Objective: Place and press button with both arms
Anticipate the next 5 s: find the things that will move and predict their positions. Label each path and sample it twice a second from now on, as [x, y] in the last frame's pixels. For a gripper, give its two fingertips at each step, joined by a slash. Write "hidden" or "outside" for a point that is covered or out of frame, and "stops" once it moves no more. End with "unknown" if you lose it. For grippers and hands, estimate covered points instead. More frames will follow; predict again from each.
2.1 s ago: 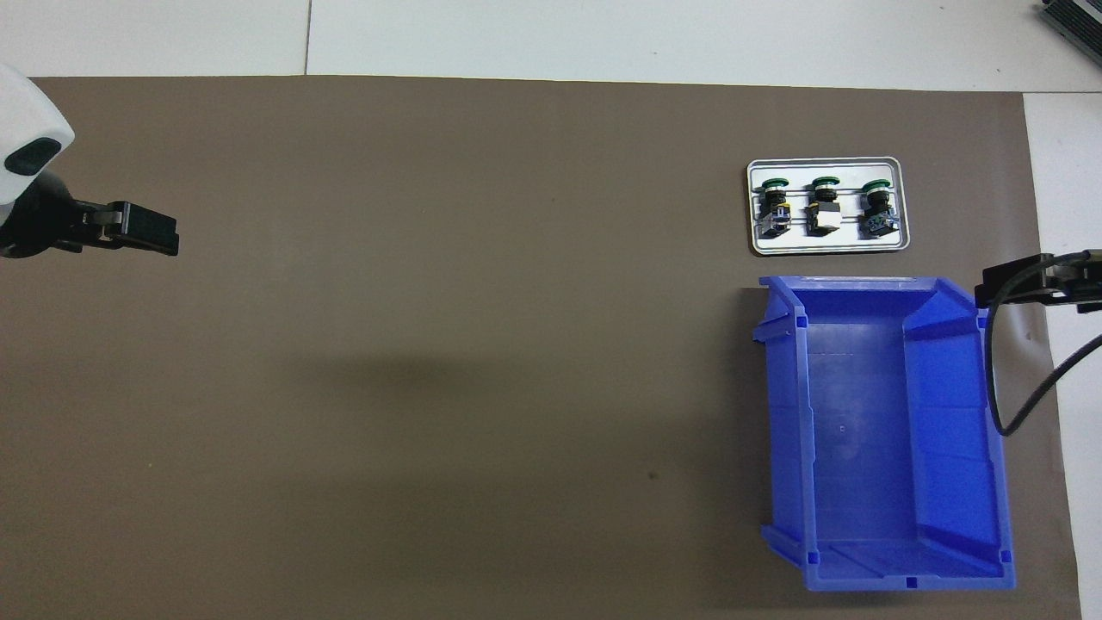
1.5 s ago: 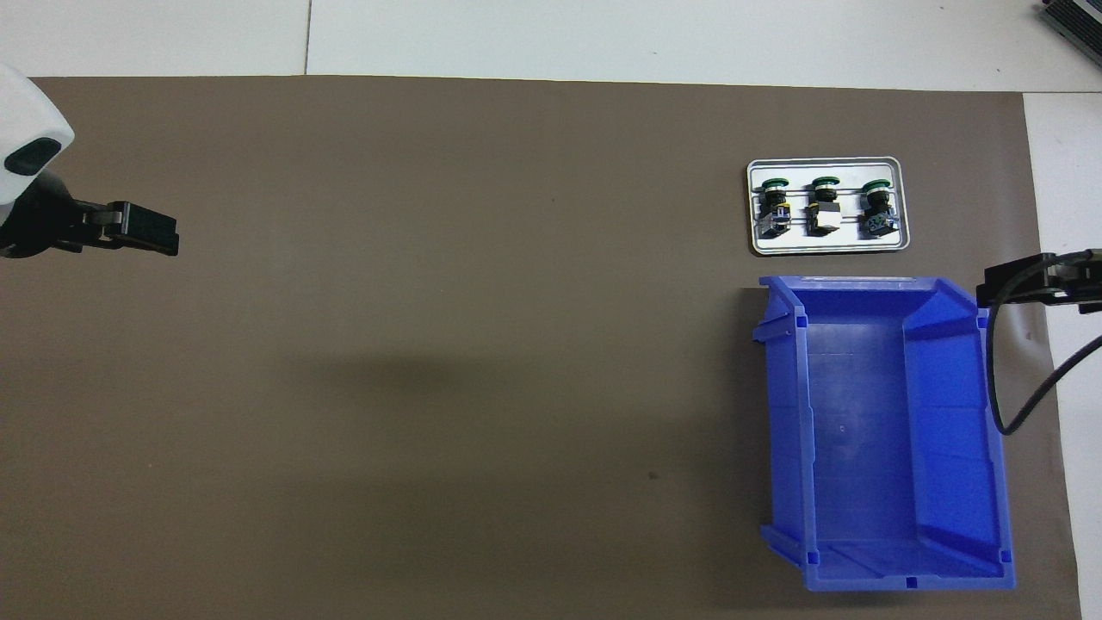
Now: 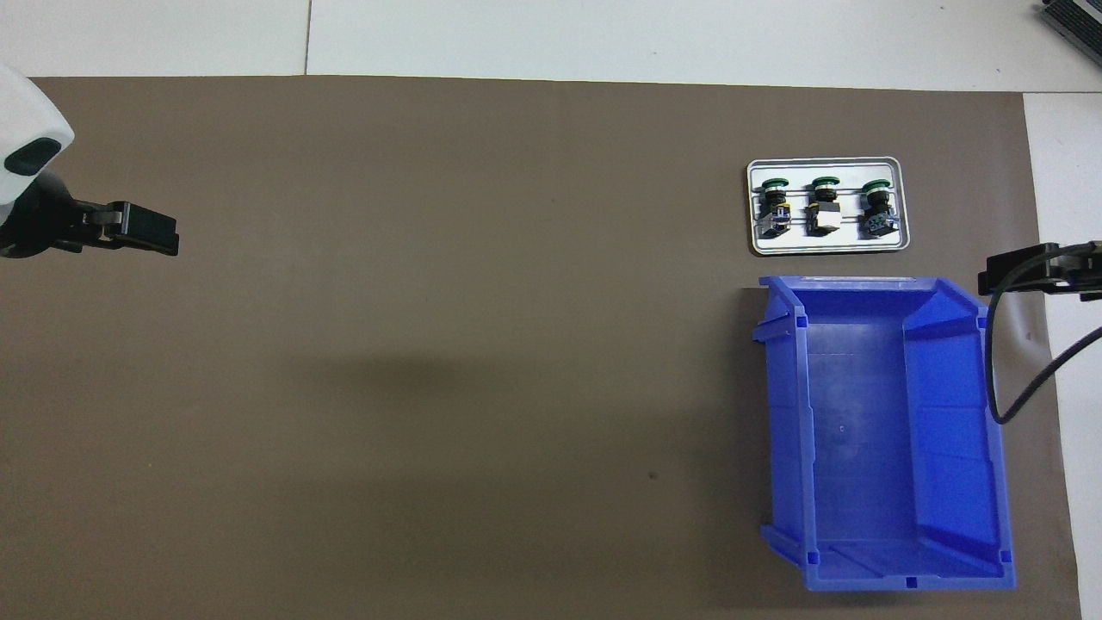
green push button: [825, 205] [825, 205] [825, 205] [825, 205] [825, 205] [825, 205] [825, 205] hidden [692, 207] hidden hidden
robot's right gripper: [1078, 278]/[983, 273] [989, 192]/[910, 189] [894, 162]/[833, 154] [866, 176]/[811, 168] [853, 195]/[806, 187] [835, 206]/[803, 203] [854, 181]/[827, 180] [824, 174]/[792, 169] [641, 230]/[614, 212] [493, 319]/[478, 293] [452, 337]/[441, 310]

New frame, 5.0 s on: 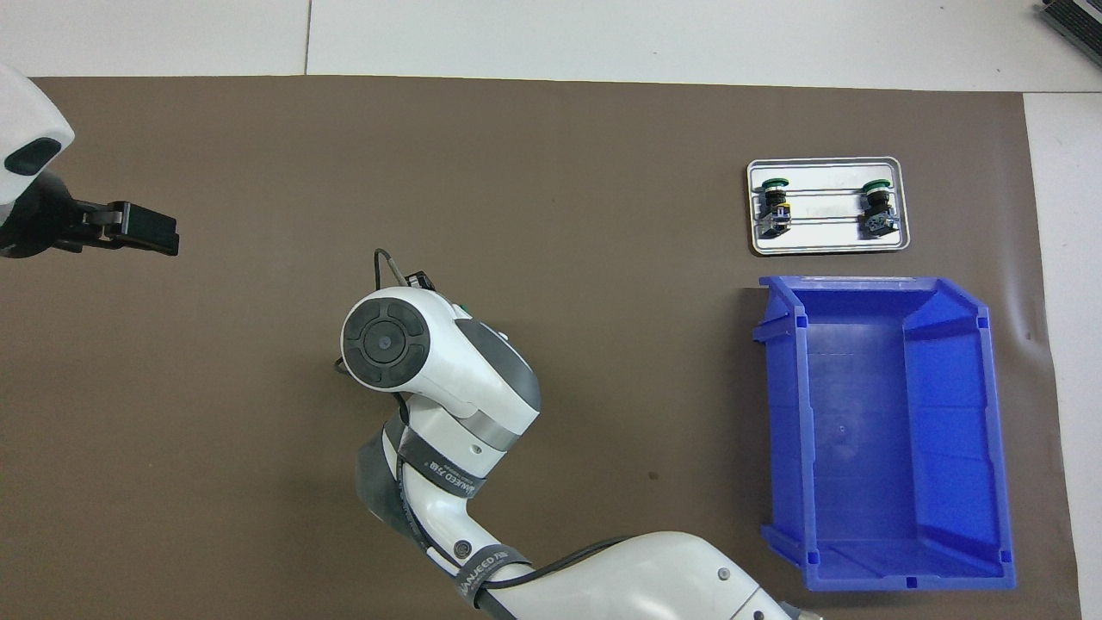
robot's left gripper: [166, 242]/[75, 240] [166, 242]/[75, 240] [166, 242]/[75, 240] [166, 242]/[75, 240] [166, 242]/[75, 240] [166, 242]/[75, 240] [166, 242]/[75, 240] [166, 242]/[75, 240] [167, 242]/[75, 240] [205, 248]/[114, 240] [320, 293]/[240, 260]
robot's right gripper: [451, 338]/[440, 312] [458, 348]/[449, 322] [469, 358]/[458, 329] [500, 338]/[475, 277] [668, 277]/[621, 216] [854, 234]/[781, 188] [980, 241]/[891, 213] outside/[1004, 251] [1066, 262]/[968, 253] [1066, 277]/[967, 274] [1049, 282]/[951, 278]

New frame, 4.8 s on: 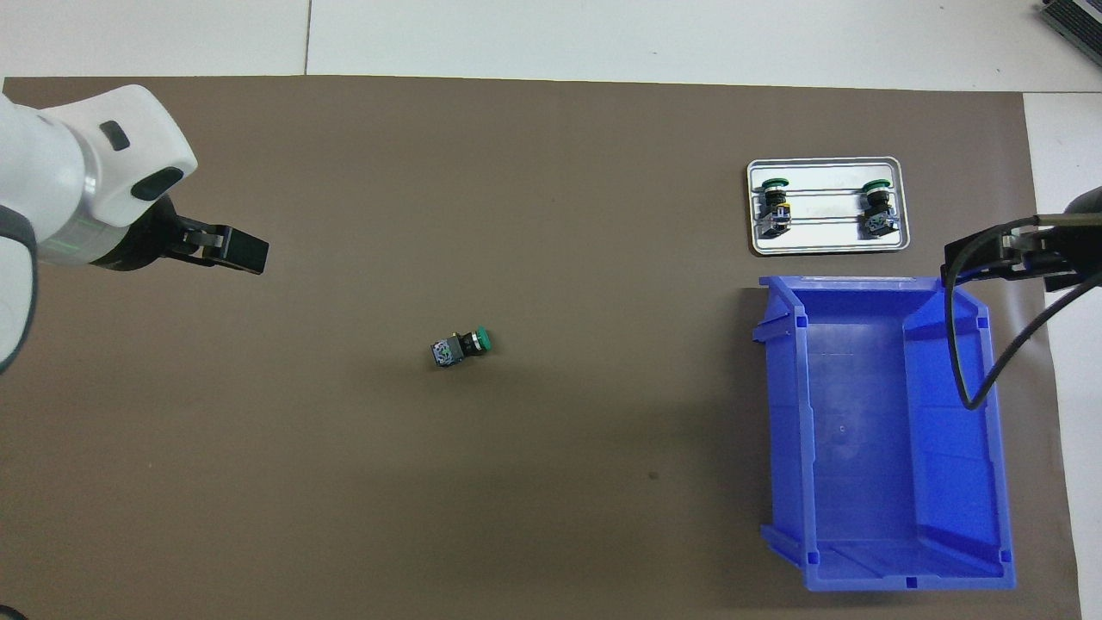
robot's left gripper: [255, 261]/[167, 246] [375, 310]/[309, 261] [406, 340]/[373, 270] [452, 381]/[438, 309] [450, 398]/[444, 330] [480, 385]/[469, 323] [502, 374]/[480, 314] [511, 359]/[482, 301] [498, 364]/[471, 309] [491, 371]/[469, 315] [489, 376]/[469, 320]

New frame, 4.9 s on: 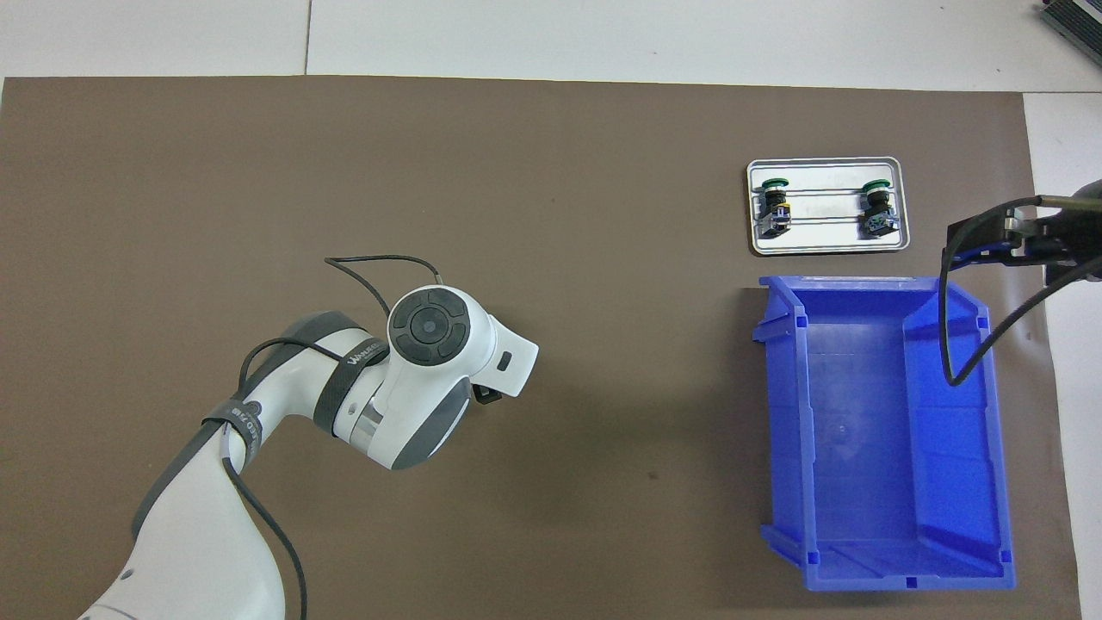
green push button: hidden hidden hidden hidden hidden [418, 255] [356, 258] [339, 272] [424, 295] [450, 335] [469, 357]
robot's left gripper: [490, 375]/[469, 319] [490, 374]/[472, 319] [489, 365]/[476, 326] [485, 353]/[477, 330] [470, 307]/[460, 283] [441, 268]/[428, 245] [368, 265]/[358, 243] [350, 283]/[342, 261] [444, 299]/[434, 276] [463, 345]/[455, 320] [483, 365]/[475, 339]

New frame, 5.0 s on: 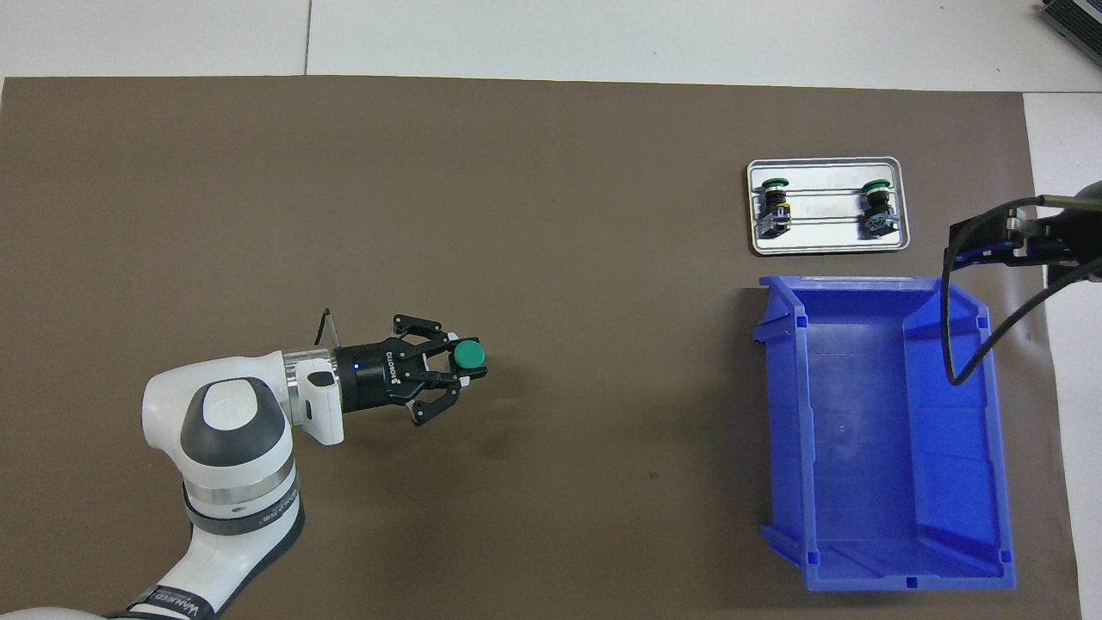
green push button: [468, 356] [480, 358] [487, 374] [491, 392] [490, 410] [487, 422] stops
robot's left gripper: [482, 365]/[475, 339] [499, 370]/[492, 343] [506, 379]/[500, 352] [504, 400]/[499, 373] [502, 421]/[497, 394] [501, 433]/[497, 405] [498, 446]/[492, 397] [494, 455]/[485, 392] [497, 421]/[489, 354] [464, 303]/[451, 250] [425, 190]/[388, 172]

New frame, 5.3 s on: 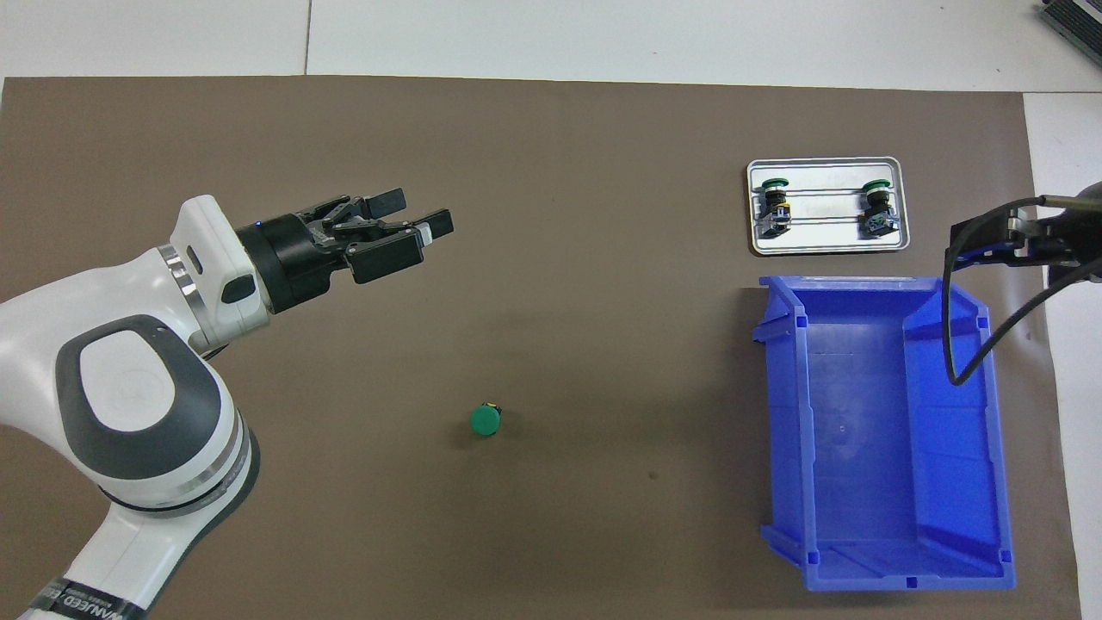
robot's left gripper: [444, 212]/[401, 192] [468, 317]/[409, 291] [421, 391]/[346, 375] [454, 398]/[403, 399] [493, 410]/[492, 410] [486, 407]/[486, 407] [484, 416]/[484, 416] [487, 423]/[486, 423] stops

